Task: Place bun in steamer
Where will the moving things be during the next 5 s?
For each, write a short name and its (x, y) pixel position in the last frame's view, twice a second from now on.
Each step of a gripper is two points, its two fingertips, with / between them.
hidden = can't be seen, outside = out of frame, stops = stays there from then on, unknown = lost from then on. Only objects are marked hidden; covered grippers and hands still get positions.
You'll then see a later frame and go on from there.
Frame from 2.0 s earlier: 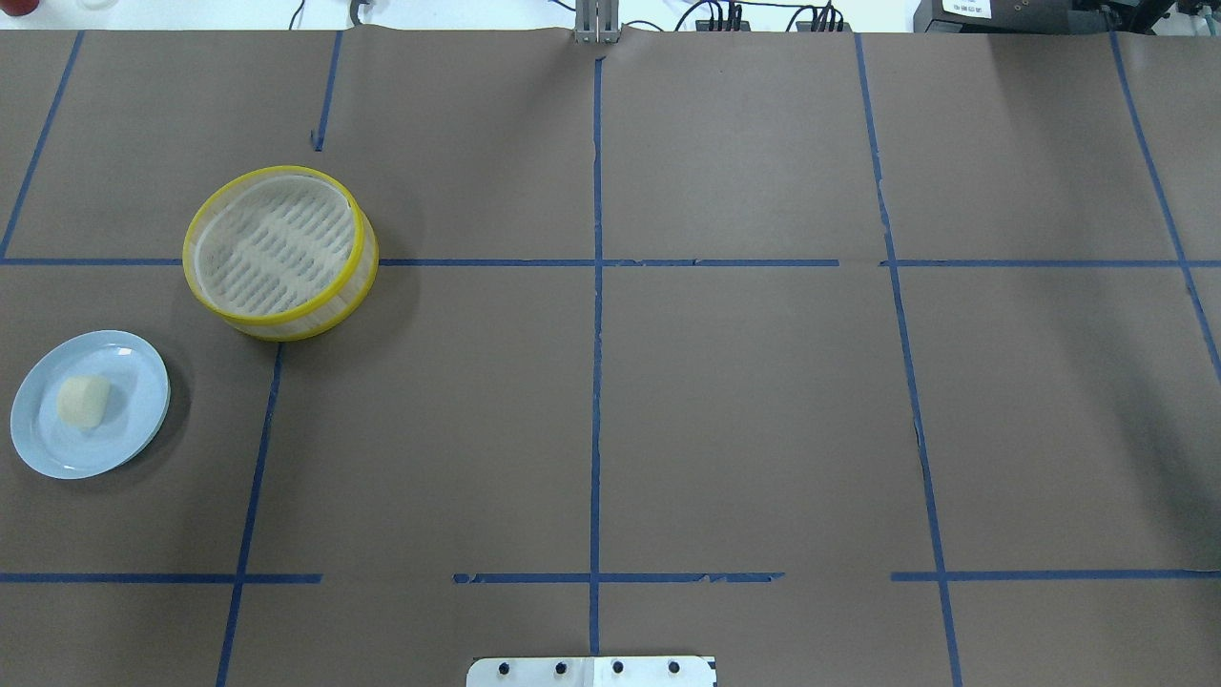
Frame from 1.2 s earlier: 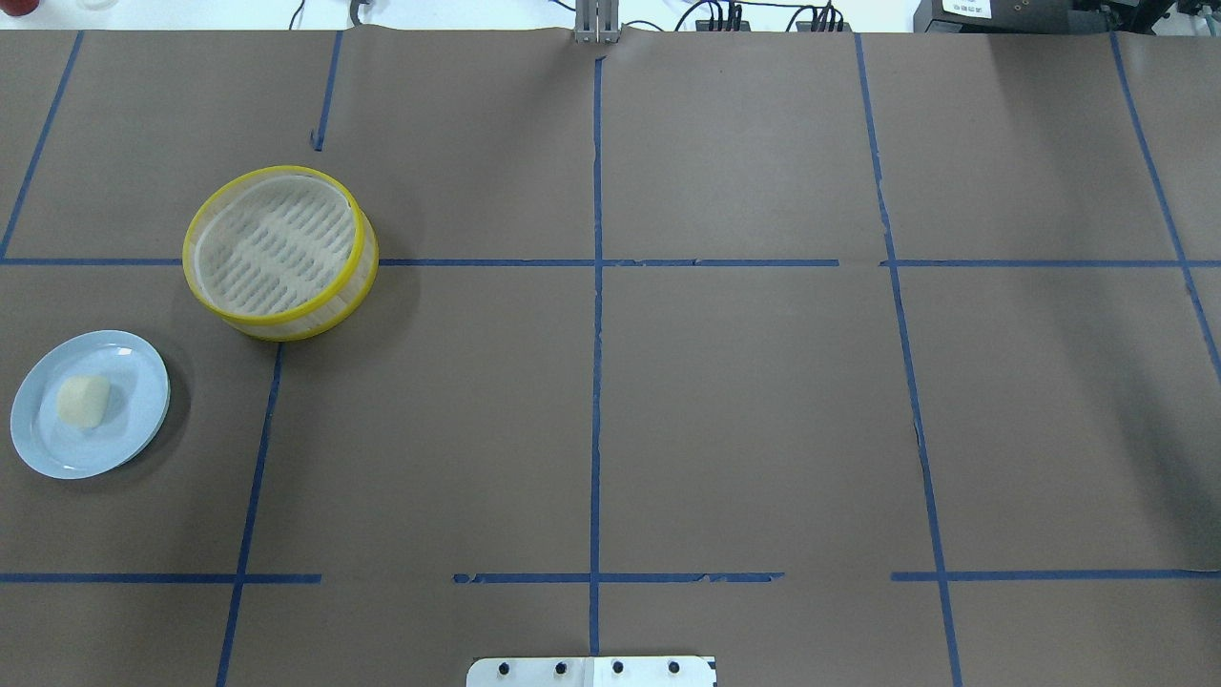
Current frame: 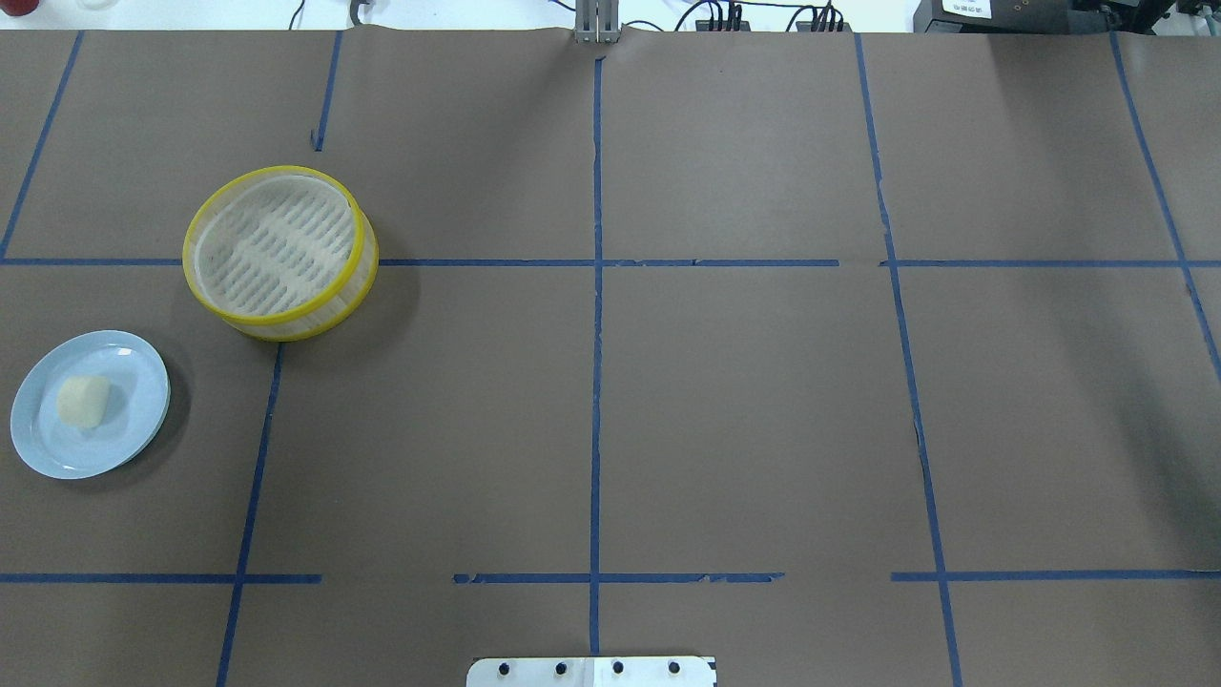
white bun: (82, 401) (82, 401) (82, 401) (82, 401) (82, 401) (82, 401) (83, 401) (90, 393) (118, 349) (145, 305) (181, 278)
robot's left gripper: outside outside outside/(36, 344) (15, 345)/(89, 347) (29, 368)/(101, 371) (36, 383)/(108, 387) (48, 398)/(117, 402) (76, 402)/(102, 404) (84, 396)/(91, 397) (100, 336)/(107, 336) (214, 248)/(220, 249)

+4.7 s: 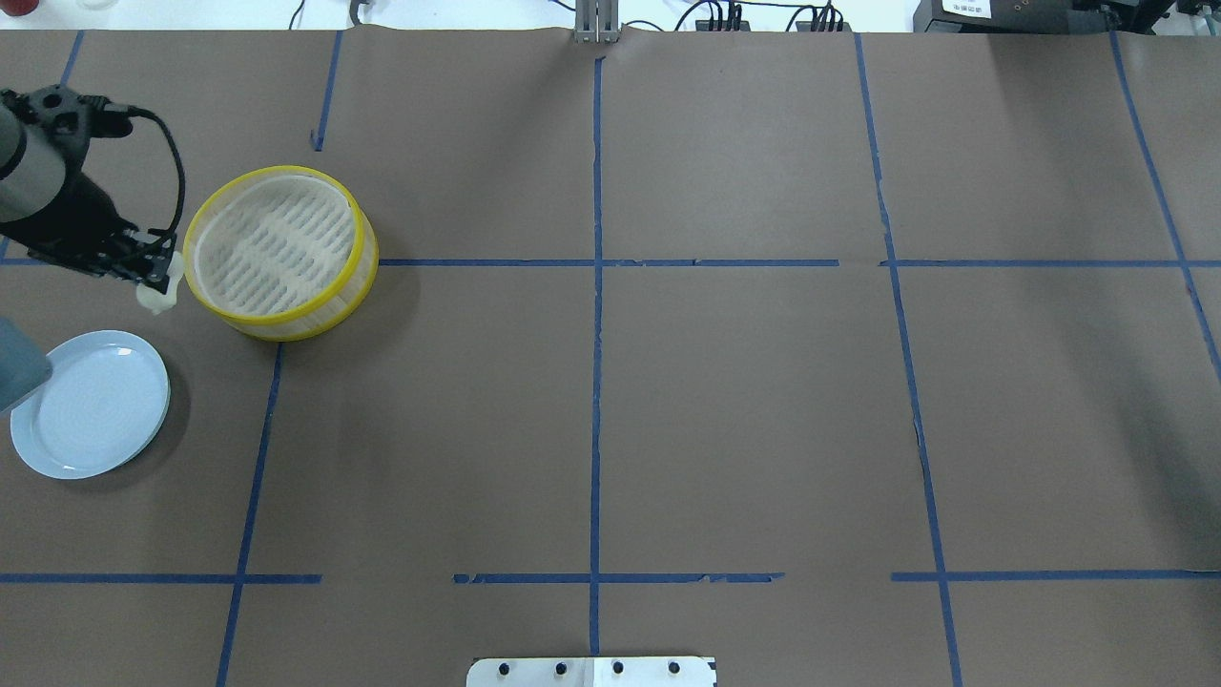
white bun: (158, 284) (202, 272) (246, 260) (277, 252) stops
robot's left gripper: (155, 286)/(161, 286) (247, 243)/(253, 243) (270, 248)/(275, 248) (271, 247)/(283, 248) (243, 241)/(309, 247) (242, 241)/(310, 246) (242, 241)/(310, 246) (239, 243)/(308, 248) (228, 210)/(300, 215) (105, 94)/(193, 95) outside

